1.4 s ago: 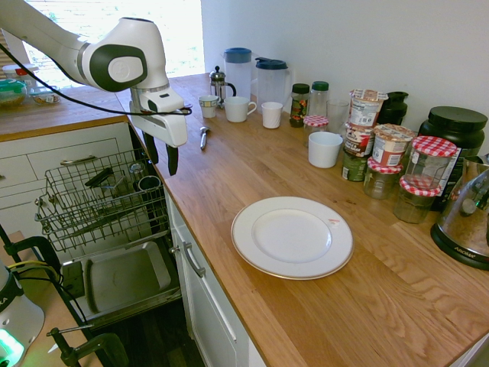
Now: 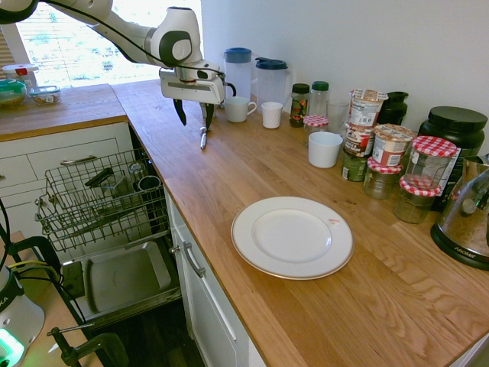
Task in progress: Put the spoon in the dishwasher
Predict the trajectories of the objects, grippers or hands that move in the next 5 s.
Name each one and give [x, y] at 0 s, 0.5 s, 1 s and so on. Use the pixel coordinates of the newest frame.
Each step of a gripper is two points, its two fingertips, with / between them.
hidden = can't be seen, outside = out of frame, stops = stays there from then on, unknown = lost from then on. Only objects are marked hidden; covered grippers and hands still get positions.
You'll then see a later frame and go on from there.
metal spoon: [203, 138] [203, 138] [203, 138] [203, 138] [203, 138] [203, 134] [198, 129] [184, 122] [152, 113] [113, 133] [101, 148]
gripper: [209, 128]/[187, 124] [210, 127]/[188, 125] [217, 133]/[196, 132] [215, 135]/[194, 133] [214, 136]/[195, 135] [210, 136]/[199, 135] [205, 136]/[203, 136] [195, 118]/[194, 118] [160, 111]/[160, 110] [117, 134]/[117, 133] [105, 153]/[105, 153]

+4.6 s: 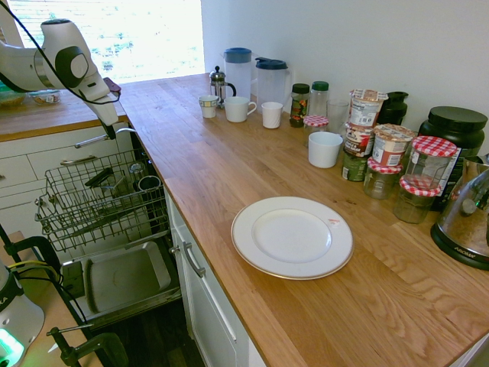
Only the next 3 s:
metal spoon: [105, 137] [101, 151] [96, 164] [95, 181] [96, 201] [97, 217] [97, 221]
gripper: [112, 138]/[111, 137] [104, 157]/[104, 157] [106, 164]/[105, 163] [92, 180]/[92, 179] [95, 202]/[95, 202] [99, 207]/[99, 206] [101, 207]/[100, 205]

